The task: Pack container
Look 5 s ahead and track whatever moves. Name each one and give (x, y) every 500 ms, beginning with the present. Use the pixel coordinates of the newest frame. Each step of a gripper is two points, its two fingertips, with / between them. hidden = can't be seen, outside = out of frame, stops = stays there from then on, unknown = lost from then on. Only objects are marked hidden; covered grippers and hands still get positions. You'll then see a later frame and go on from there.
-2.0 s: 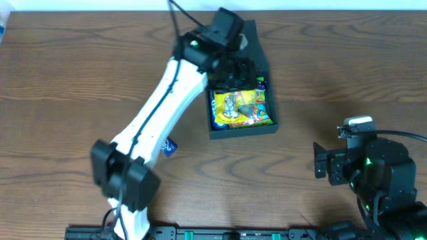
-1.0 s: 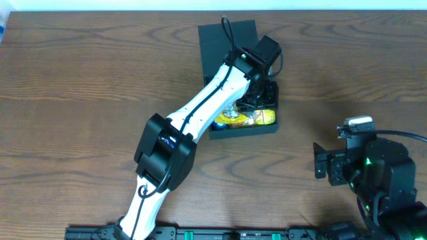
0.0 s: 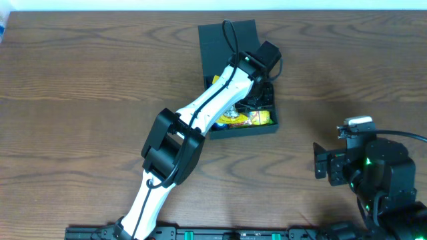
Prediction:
left gripper: (250, 107)/(271, 105) (254, 109)/(276, 109) (254, 109)/(276, 109) (252, 107)/(279, 106) (249, 103)/(280, 102) (240, 94)/(268, 93) (218, 106)/(245, 103) (174, 154)/(202, 142) (158, 167)/(185, 151) (158, 159)/(186, 141) (152, 157)/(182, 134)

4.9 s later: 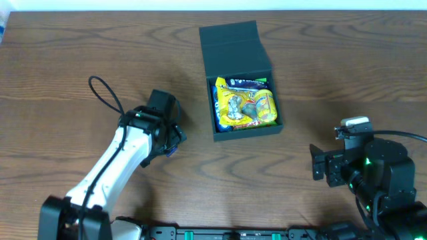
blue gum pack: (164, 143) (164, 143) (164, 143) (164, 143) (164, 143) (165, 143) (166, 143) (167, 142) (177, 128) (202, 106) (232, 105)
left gripper: (152, 157)/(182, 135) (150, 155)/(183, 131) (151, 154)/(184, 131) (151, 155)/(183, 133) (153, 152)/(179, 135) (157, 149)/(175, 137) (159, 147)/(173, 139) (159, 146)/(174, 138) (169, 131)/(185, 125) (193, 108)/(210, 105) (224, 105)/(240, 104)

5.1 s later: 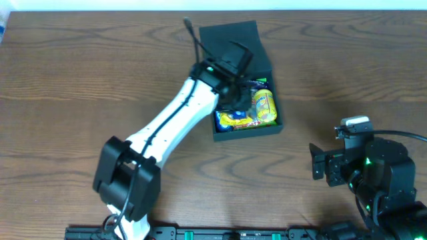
blue gum pack: (238, 107) (248, 113) (248, 111) (248, 111) (252, 115) stops
left gripper: (230, 106)/(246, 105) (241, 111)/(256, 111) (241, 110)/(256, 109) (239, 110)/(259, 109) (238, 110)/(260, 109) (240, 87)/(263, 85) (151, 58)/(182, 35) (169, 60)/(195, 37) (193, 64)/(214, 43) (211, 63)/(232, 45) (219, 50)/(240, 35)
right gripper: (310, 143)/(316, 165) (310, 143)/(316, 165) (310, 143)/(316, 165) (310, 143)/(316, 165) (310, 143)/(316, 165) (310, 143)/(316, 165) (310, 143)/(316, 165) (310, 143)/(316, 164) (309, 142)/(314, 163) (304, 142)/(308, 161) (304, 142)/(308, 161)

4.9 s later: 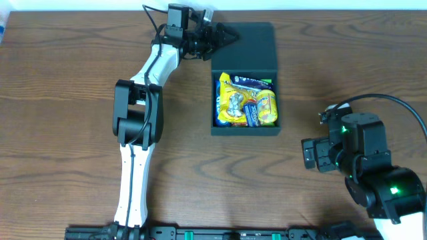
dark green box with hinged lid: (245, 79) (246, 77) (247, 77) (248, 86) (247, 104) stops
left gripper: (218, 51)/(240, 36) (224, 44)/(244, 33) (228, 45)/(242, 38) (234, 49)/(243, 44) (236, 65)/(245, 62) (215, 87)/(222, 81) (187, 104)/(191, 88) (185, 130)/(187, 115) (186, 126)/(188, 111) (188, 120)/(190, 105) (176, 111)/(177, 97)
right gripper: (304, 142)/(308, 161) (304, 142)/(308, 161) (304, 142)/(307, 161) (304, 142)/(307, 161) (305, 143)/(309, 163) (303, 136)/(307, 157) (290, 125)/(293, 143) (282, 114)/(283, 130) (279, 113)/(280, 129) (278, 110)/(278, 126) (292, 100)/(290, 116)

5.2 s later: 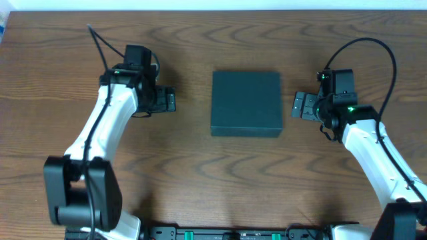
left gripper: (171, 107)/(171, 93) (179, 107)/(179, 93) (192, 109)/(193, 95) (194, 110)/(195, 95) (196, 110)/(197, 95) (197, 110)/(197, 95) (192, 110)/(193, 94) (184, 118)/(187, 98) (162, 154)/(169, 125) (148, 186)/(156, 161) (148, 194)/(155, 171)
right gripper: (298, 97)/(294, 113) (292, 95)/(290, 111) (290, 91)/(287, 107) (286, 91)/(283, 106) (281, 91)/(278, 106) (278, 90)/(276, 106) (282, 87)/(283, 105) (293, 98)/(304, 113) (322, 153)/(365, 150) (320, 178)/(367, 165) (316, 186)/(362, 172)

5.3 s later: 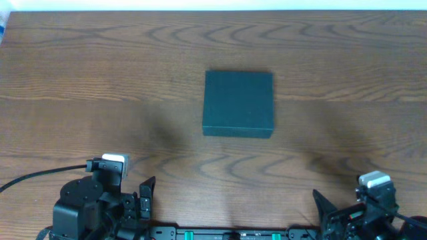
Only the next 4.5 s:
left gripper: (148, 199)/(155, 177) (148, 199)/(155, 177) (148, 199)/(155, 177) (148, 199)/(155, 177) (148, 199)/(155, 177) (149, 198)/(155, 177) (152, 195)/(157, 175) (155, 193)/(159, 174) (156, 195)/(159, 179) (156, 196)/(159, 180)
right gripper: (314, 190)/(358, 177) (314, 169)/(360, 161) (302, 178)/(315, 192) (301, 181)/(306, 198) stops

